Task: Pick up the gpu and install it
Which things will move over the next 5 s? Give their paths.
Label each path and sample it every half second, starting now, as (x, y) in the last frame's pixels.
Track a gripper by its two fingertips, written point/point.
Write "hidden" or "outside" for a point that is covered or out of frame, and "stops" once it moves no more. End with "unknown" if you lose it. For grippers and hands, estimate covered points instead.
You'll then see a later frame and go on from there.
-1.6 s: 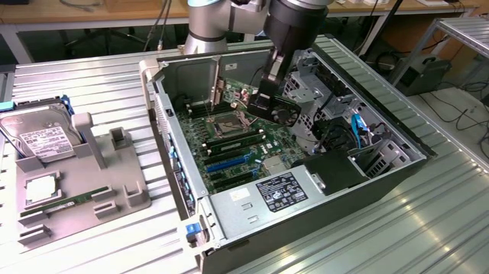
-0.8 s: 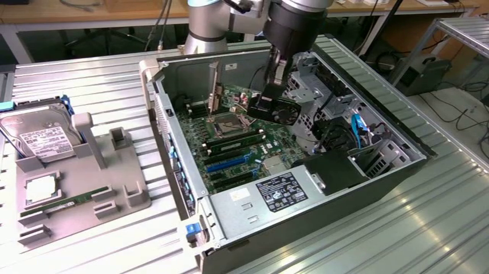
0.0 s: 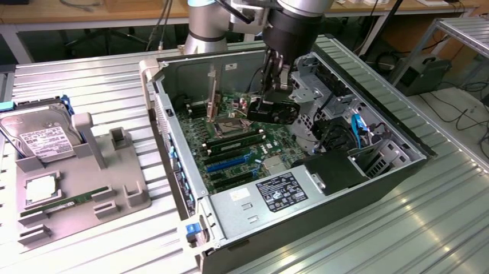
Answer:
black graphics card: (255, 107) (255, 110) (254, 112) (254, 113) (253, 115) (252, 122) (248, 128) (243, 133) (239, 137) (235, 140) (232, 142)
gripper: (263, 103)/(264, 109) (262, 105)/(264, 111) (261, 107)/(264, 113) (260, 106)/(264, 113) (260, 108)/(263, 114) (260, 115)/(263, 122) (258, 121)/(261, 127) (250, 126)/(254, 133) (242, 131)/(245, 138) (240, 135)/(243, 141) (238, 136)/(241, 143)

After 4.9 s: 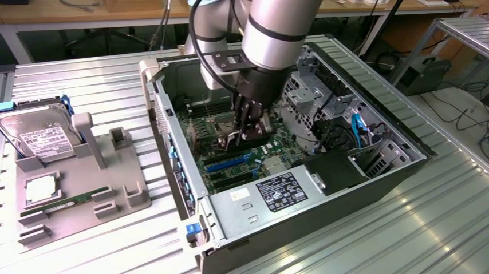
black graphics card: (232, 142) (231, 144) (229, 146) (228, 148) (227, 150) (227, 152) (226, 155) stops
gripper: (238, 136)/(242, 142) (235, 138)/(238, 145) (234, 141)/(237, 148) (234, 142)/(237, 148) (234, 142)/(238, 149) (234, 143)/(237, 149) (233, 145)/(236, 151) (232, 150)/(235, 156) (230, 150)/(233, 157) (230, 144)/(234, 154) (230, 139)/(234, 149)

